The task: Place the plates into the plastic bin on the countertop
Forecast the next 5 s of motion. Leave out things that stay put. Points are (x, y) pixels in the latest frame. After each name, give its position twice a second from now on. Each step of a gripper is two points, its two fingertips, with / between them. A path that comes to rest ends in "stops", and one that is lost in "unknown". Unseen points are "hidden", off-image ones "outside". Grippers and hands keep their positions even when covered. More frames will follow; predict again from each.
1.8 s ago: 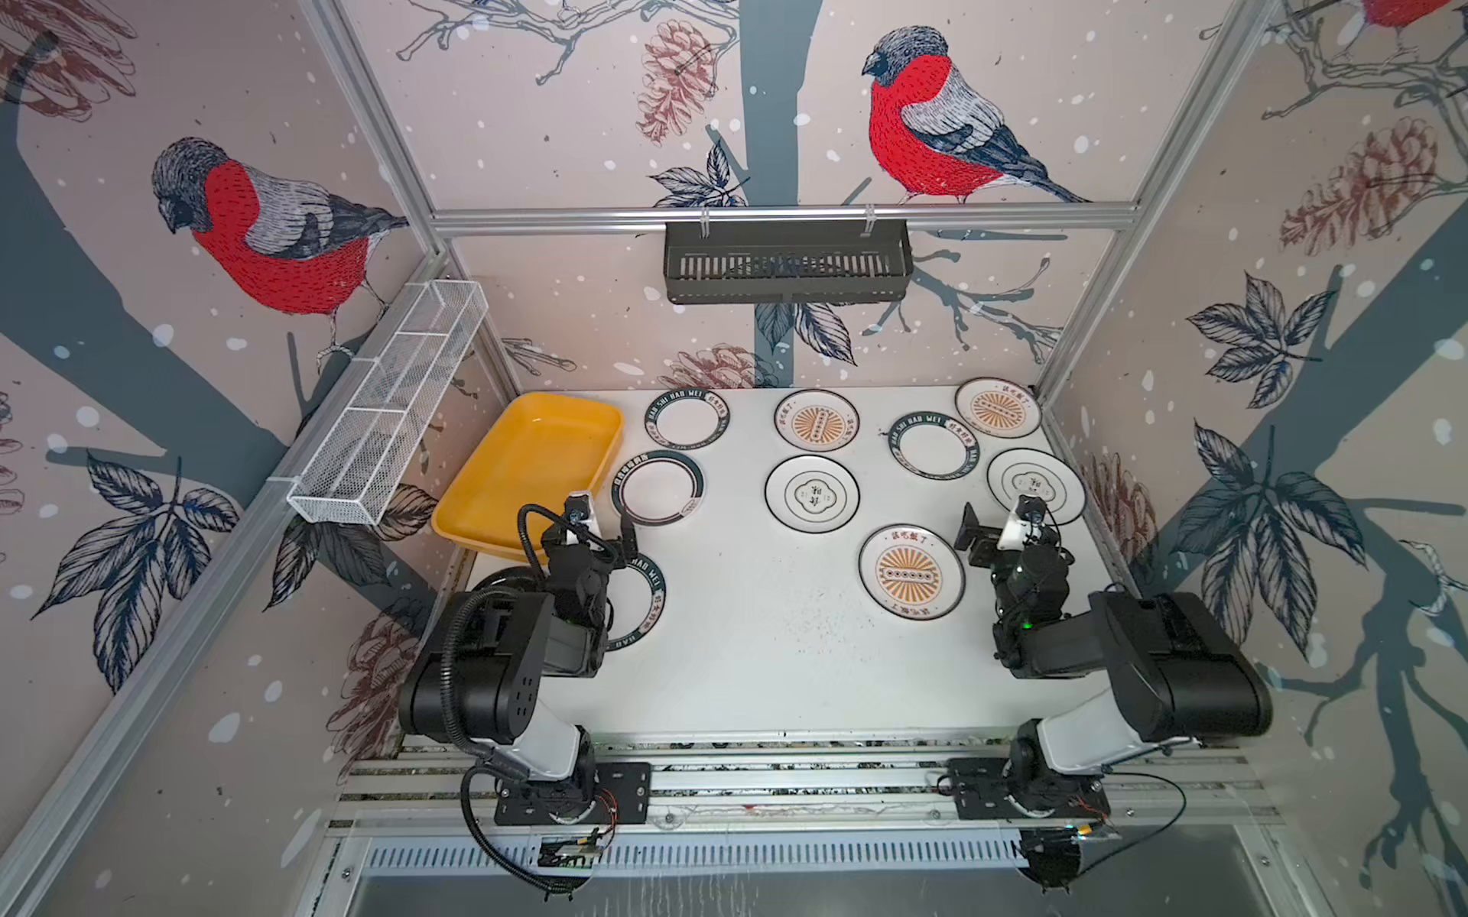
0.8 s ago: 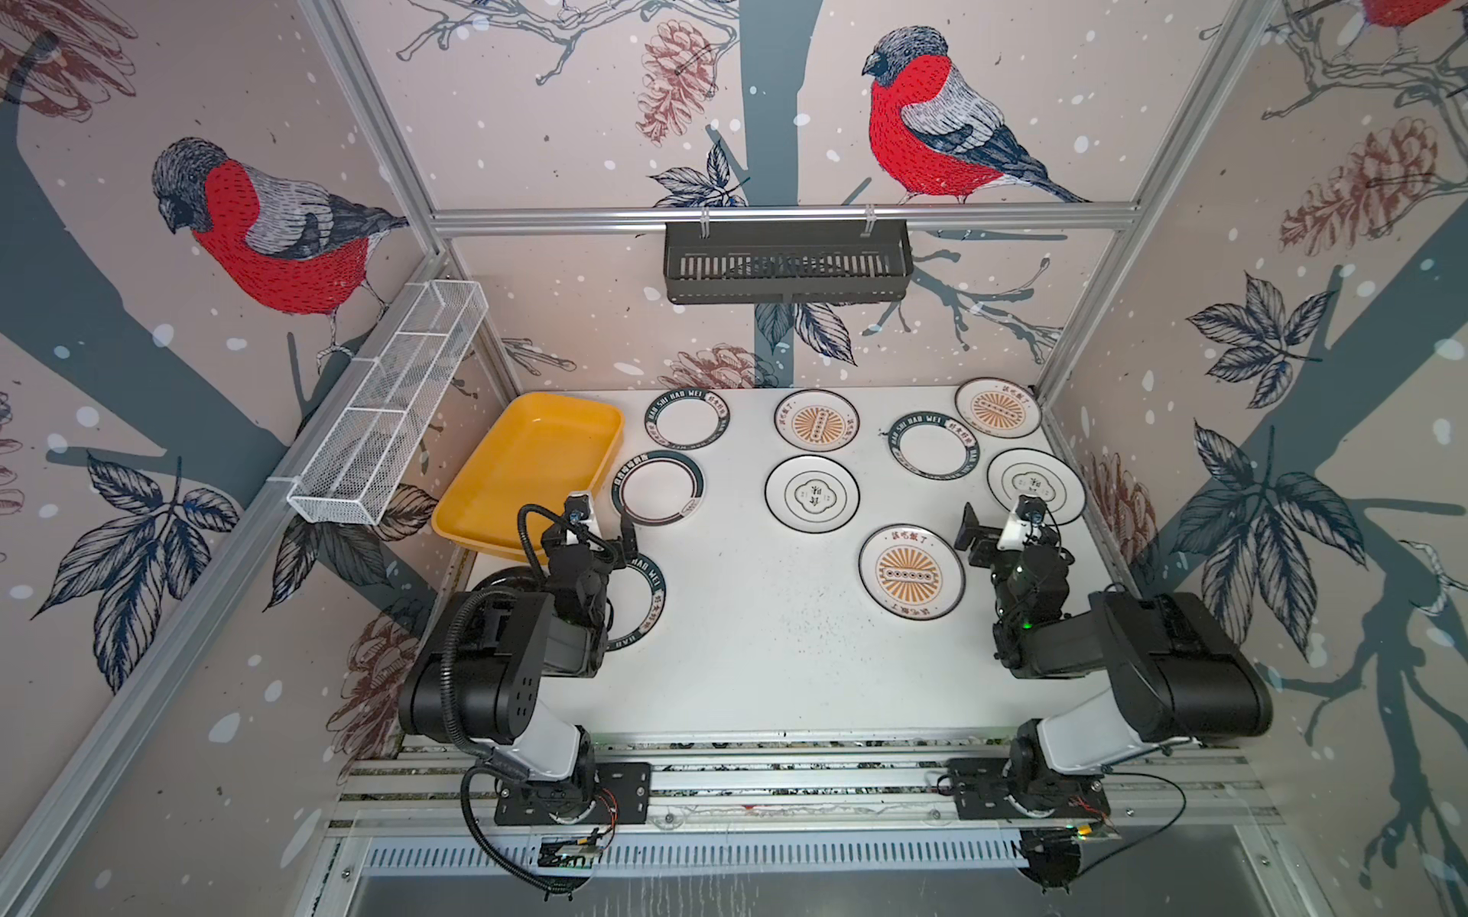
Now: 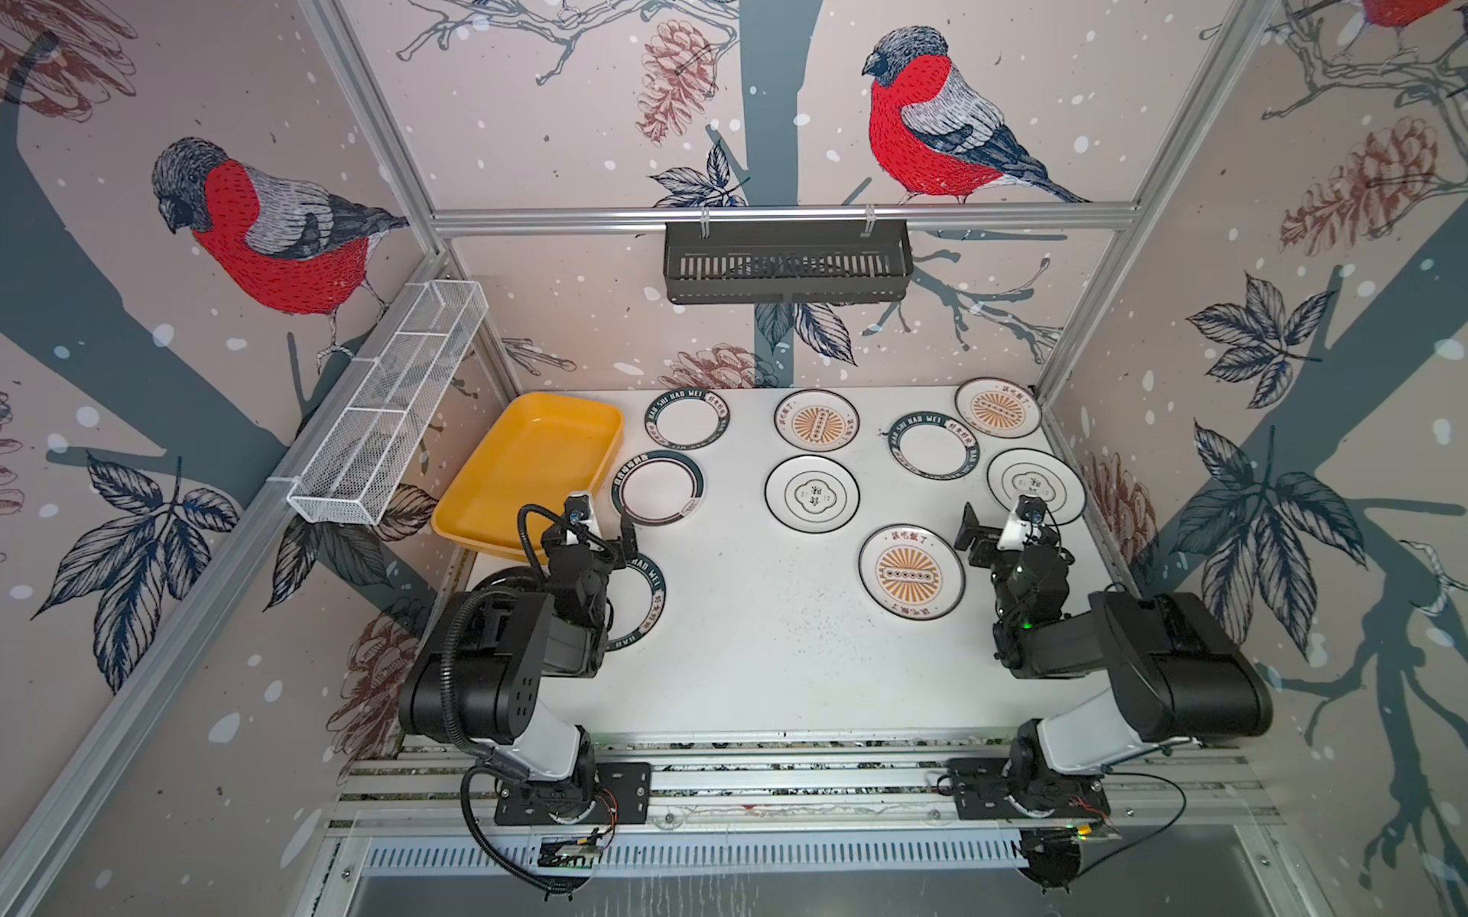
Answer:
robot's left gripper: (567, 515)/(622, 510) (556, 489)/(614, 482) (637, 471)/(684, 460) (703, 497)/(742, 485) (688, 485)/(733, 470) (638, 535)/(684, 506) (587, 616)/(626, 571) (569, 657)/(603, 608) (588, 662)/(609, 617) (598, 644)/(602, 630) (598, 620)/(600, 617)
robot's right gripper: (966, 503)/(1021, 509) (968, 488)/(1025, 495) (876, 462)/(914, 463) (842, 479)/(865, 494) (888, 462)/(926, 485) (914, 464)/(957, 479) (860, 451)/(903, 460) (822, 452)/(867, 458) (815, 448)/(861, 453) stops

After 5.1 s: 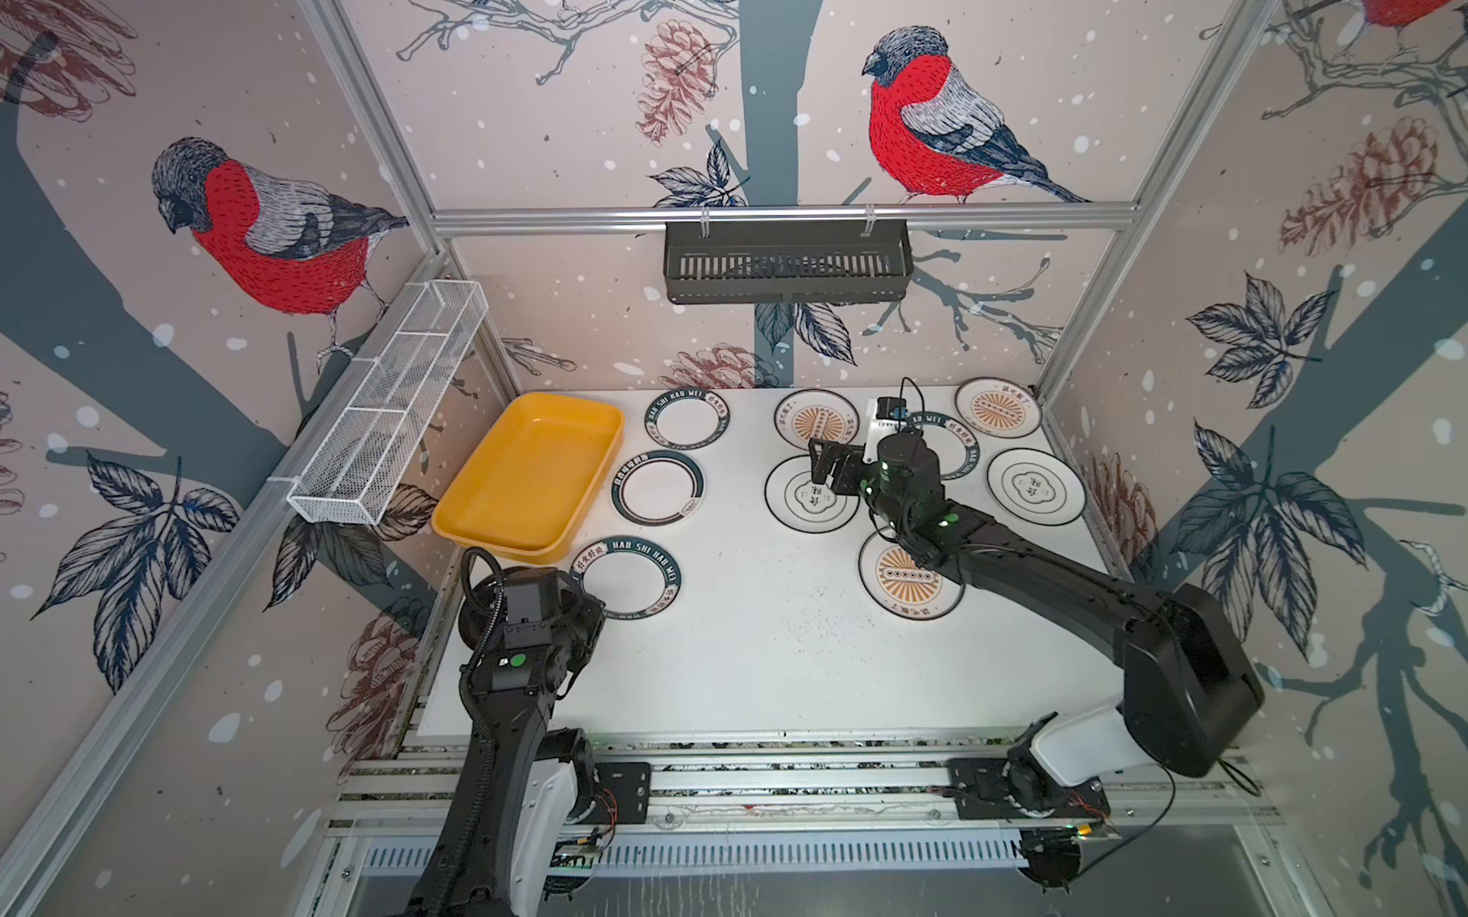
white plate with lettered green rim: (626, 578) (619, 538) (611, 499) (599, 466) (563, 467) (545, 459) (545, 453) (553, 456) stops
robot's left gripper: (597, 611)/(598, 608) (599, 539)/(600, 537) (598, 514)/(599, 512) (577, 503)/(578, 501) (535, 514)/(536, 511) (530, 493)/(530, 490) (528, 487)/(528, 484) (538, 488)/(539, 486) (533, 507)/(537, 462) (520, 515)/(529, 466) (525, 519)/(536, 472)
robot's right gripper: (811, 440)/(858, 445) (813, 437)/(860, 442) (802, 441)/(846, 439) (787, 447)/(829, 438) (771, 454)/(811, 443) (775, 456)/(816, 446) (786, 456)/(830, 449) (798, 454)/(844, 449) (808, 453)/(855, 449) (825, 449)/(874, 450) (815, 444)/(863, 442)

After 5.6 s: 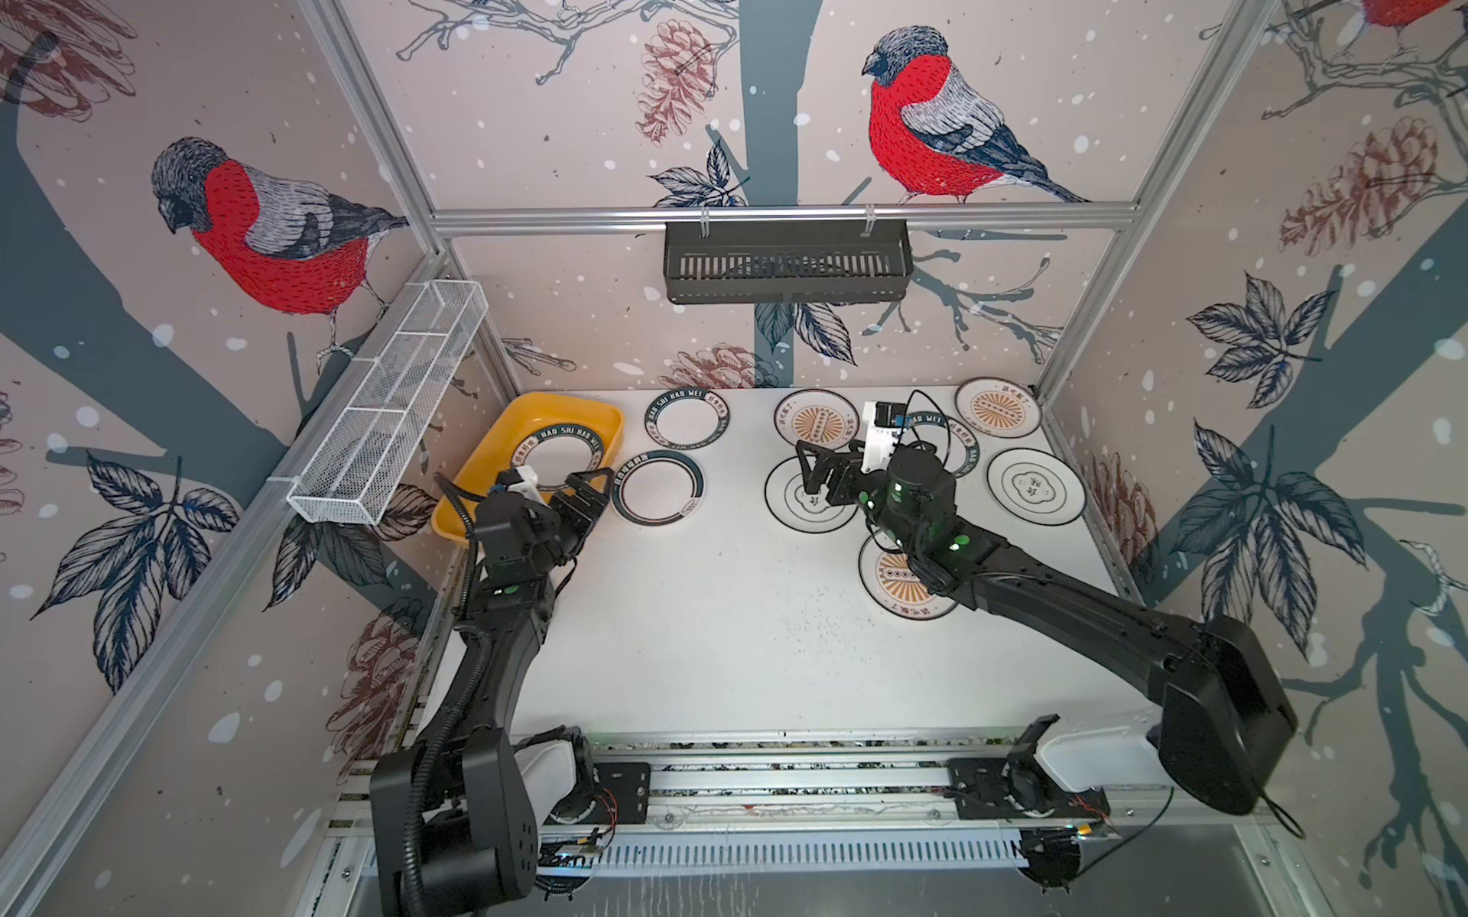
white plate with green and red rim: (656, 486) (656, 486) (656, 486) (656, 486) (656, 486) (640, 469) (624, 453) (593, 442) (560, 437) stops
robot's left gripper: (593, 508)/(612, 472) (650, 554)/(669, 514) (651, 555)/(667, 515) (656, 534)/(665, 506) (660, 531)/(662, 520) (657, 535)/(657, 532) (648, 510)/(649, 507) (586, 480)/(586, 477) (552, 472)/(552, 469) stops

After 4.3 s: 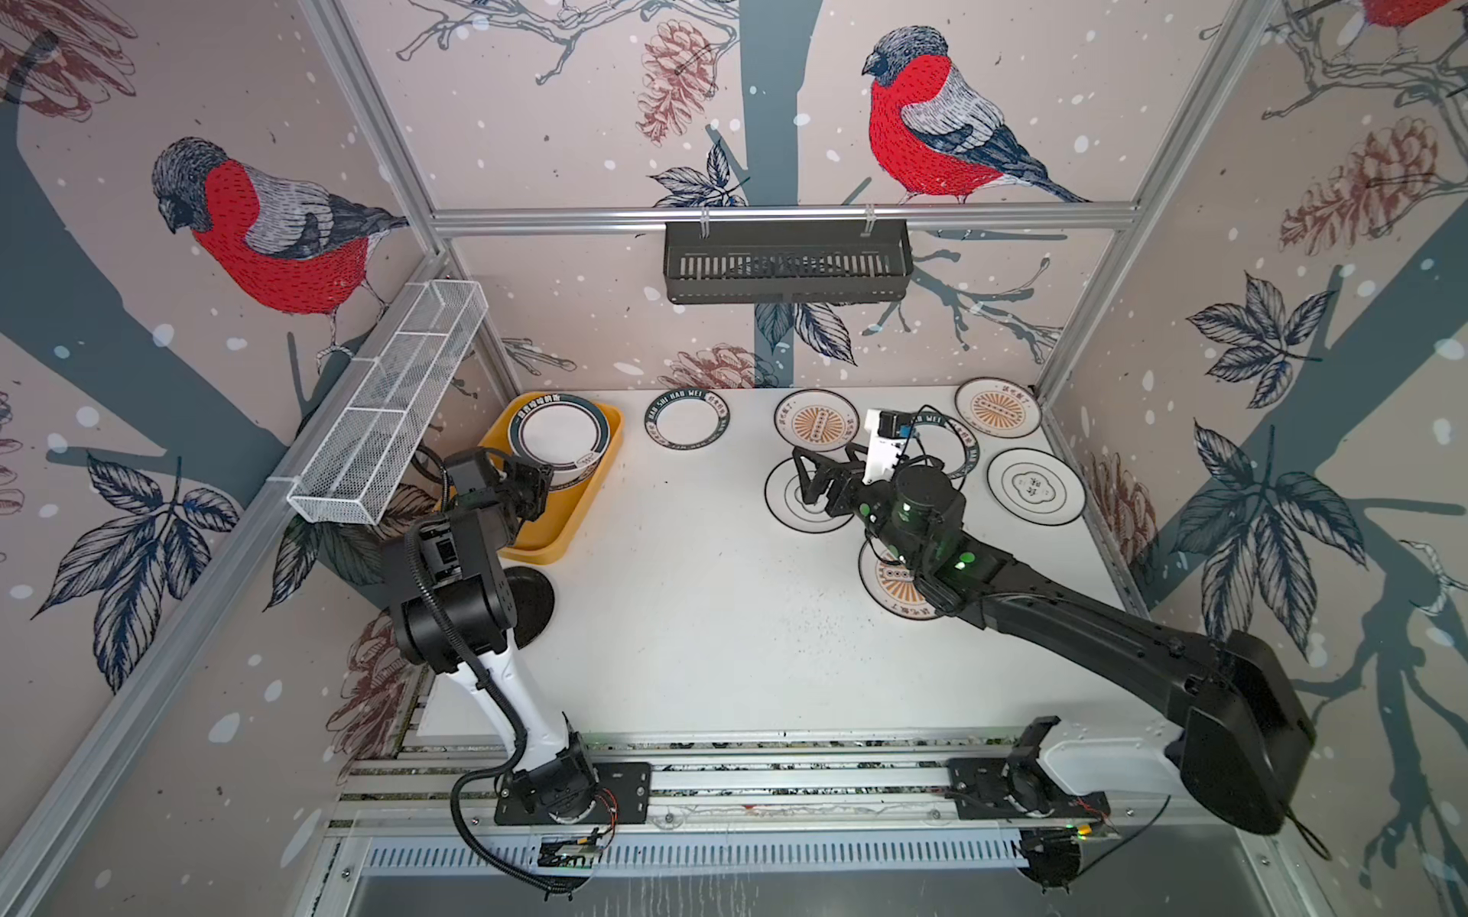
robot's left gripper: (551, 469)/(551, 467) (553, 478)/(554, 471) (550, 485)/(552, 461) (536, 499)/(544, 459) (538, 511)/(551, 465) (611, 458)/(629, 421) (671, 451)/(691, 415) (677, 466)/(692, 431) (679, 453)/(690, 423) (682, 445)/(684, 440) (685, 444)/(686, 442)
robot's right gripper: (796, 450)/(841, 445) (815, 451)/(862, 449) (822, 452)/(870, 451) (829, 452)/(876, 452) (839, 455)/(887, 452) (862, 443)/(911, 441) (881, 439)/(928, 439) stops

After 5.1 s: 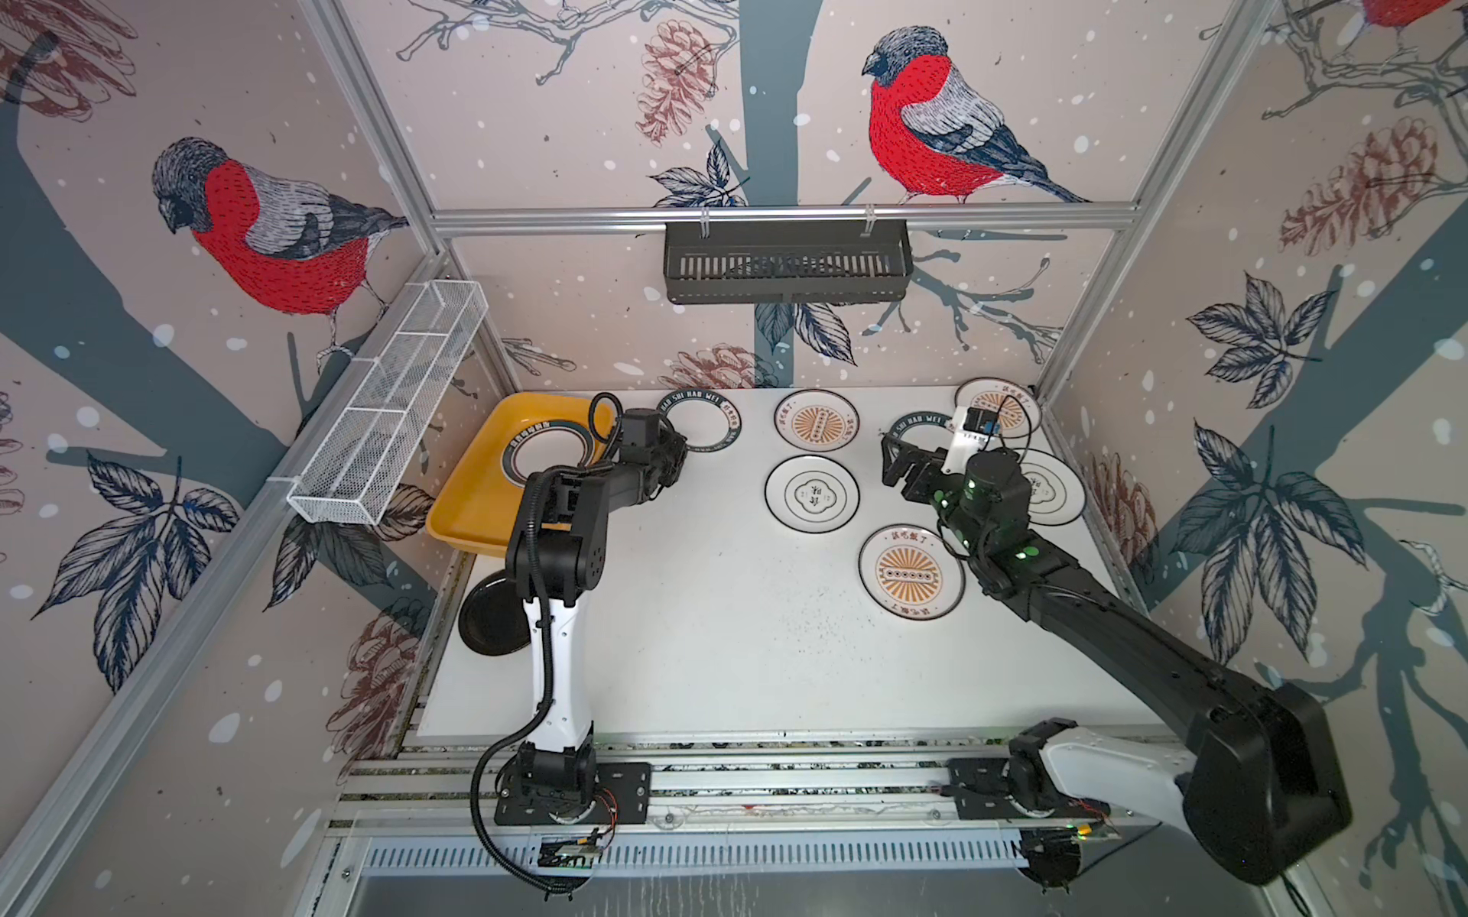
white plate with lettered green rim: (697, 422) (678, 426) (625, 428) (565, 440) (550, 446) stops
robot's left gripper: (684, 446)/(685, 444) (669, 455)/(670, 453) (614, 467)/(614, 465) (551, 474)/(551, 471) (540, 477)/(540, 475) (539, 483)/(539, 481) (537, 483)/(536, 471) (530, 488)/(531, 454) (530, 487)/(541, 445) (572, 444)/(600, 407) (666, 448)/(700, 423)
robot's right gripper: (884, 439)/(930, 449) (865, 451)/(912, 459) (849, 458)/(898, 465) (828, 454)/(878, 460) (829, 452)/(881, 459) (832, 447)/(884, 456) (832, 447)/(885, 455) (837, 451)/(890, 459) (844, 457)/(897, 464) (863, 456)/(915, 465) (909, 453)/(960, 471)

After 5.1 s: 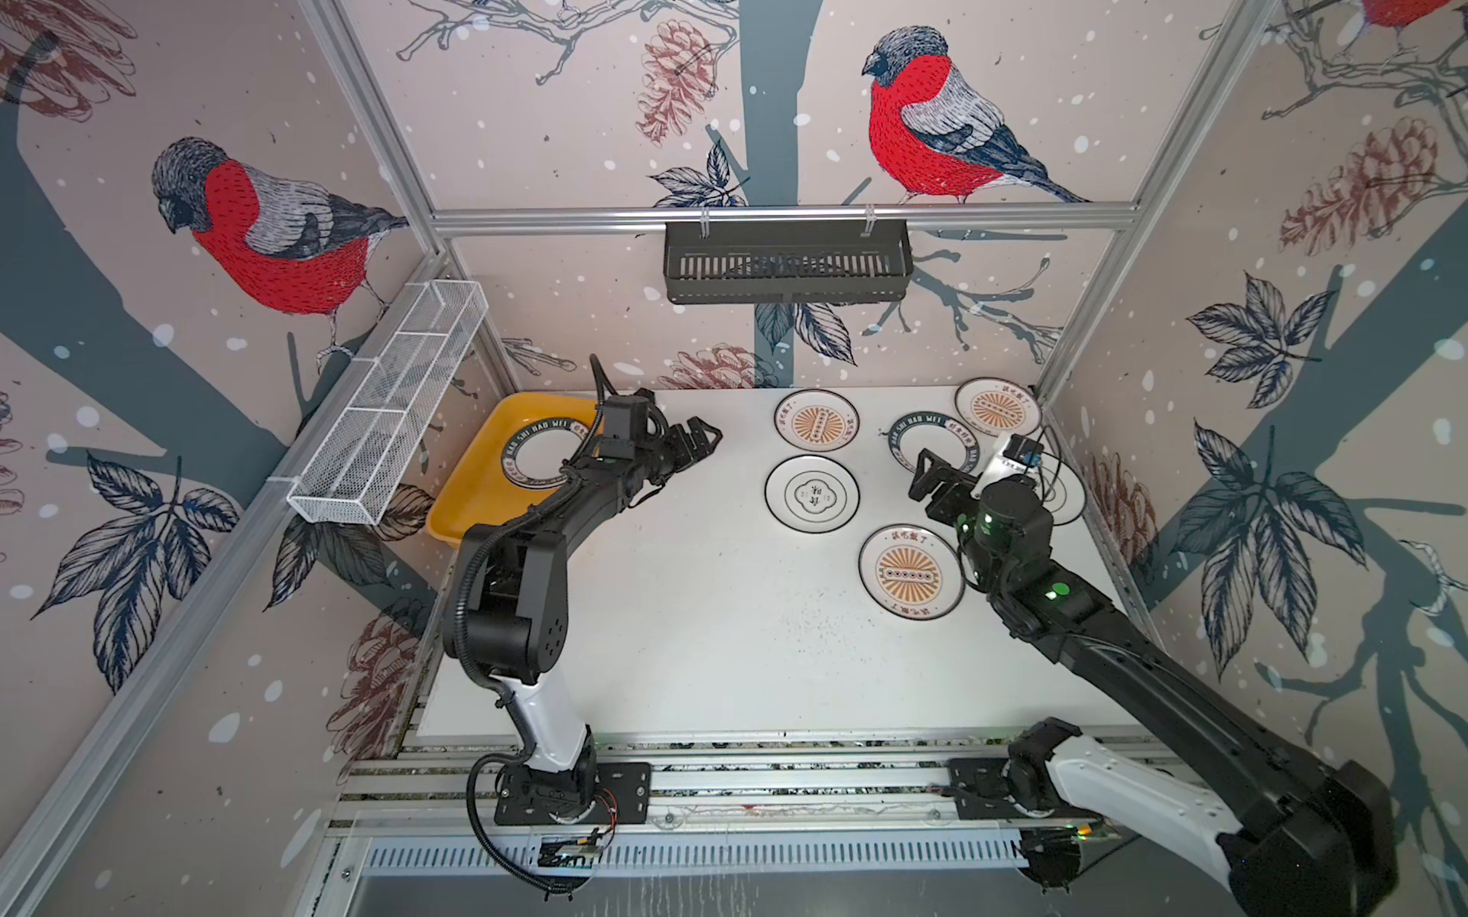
white plate with thin dark rings: (812, 493) (812, 493) (812, 493) (813, 493) (814, 493) (802, 487) (740, 459) (648, 443) (561, 457) (544, 448) (547, 445)
robot's left gripper: (687, 457)/(721, 435) (745, 495)/(777, 479) (764, 504)/(790, 491) (774, 500)/(787, 491) (779, 496)/(780, 495) (765, 492)/(767, 491) (703, 471)/(705, 469) (611, 466)/(612, 463) (533, 491)/(534, 488) (518, 477)/(518, 474) (519, 470)/(520, 468)
robot's right gripper: (922, 452)/(971, 473) (945, 459)/(994, 484) (946, 462)/(993, 489) (948, 463)/(996, 491) (945, 464)/(992, 492) (936, 461)/(982, 488) (879, 444)/(924, 458) (826, 452)/(871, 452) (756, 477)/(797, 461) (746, 481)/(789, 461) (760, 478)/(807, 462)

